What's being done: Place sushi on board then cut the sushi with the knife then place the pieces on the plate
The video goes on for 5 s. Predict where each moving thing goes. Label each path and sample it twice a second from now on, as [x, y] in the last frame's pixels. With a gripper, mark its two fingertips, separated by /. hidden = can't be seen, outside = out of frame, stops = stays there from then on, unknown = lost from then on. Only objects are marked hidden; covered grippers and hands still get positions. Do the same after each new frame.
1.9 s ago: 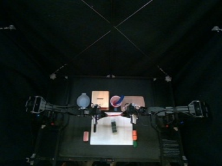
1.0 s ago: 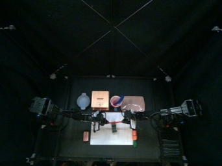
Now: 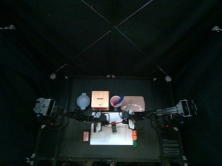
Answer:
red knife: [116, 123] [116, 123] [116, 122] [115, 120] [116, 120] [117, 123] [117, 125] [117, 125] [116, 126] [116, 127] [116, 128]
dark green sushi piece: [113, 123] [113, 123] [113, 121] [113, 119] stops
left gripper: [110, 124]/[110, 123] [110, 124]/[110, 123] [110, 123]/[110, 122] [110, 121]/[110, 120] [110, 121]/[110, 120] [111, 124]/[111, 123] [111, 126]/[111, 125] [111, 126]/[111, 125] [110, 127]/[110, 126] [110, 128]/[110, 127] [110, 129]/[110, 128]
right gripper: [122, 122]/[122, 123] [122, 122]/[122, 123] [121, 121]/[121, 122] [121, 119]/[121, 120] [121, 120]/[121, 121] [122, 122]/[122, 123] [122, 123]/[122, 124] [122, 124]/[122, 125] [122, 125]/[122, 126] [122, 126]/[122, 127] [122, 127]/[122, 128]

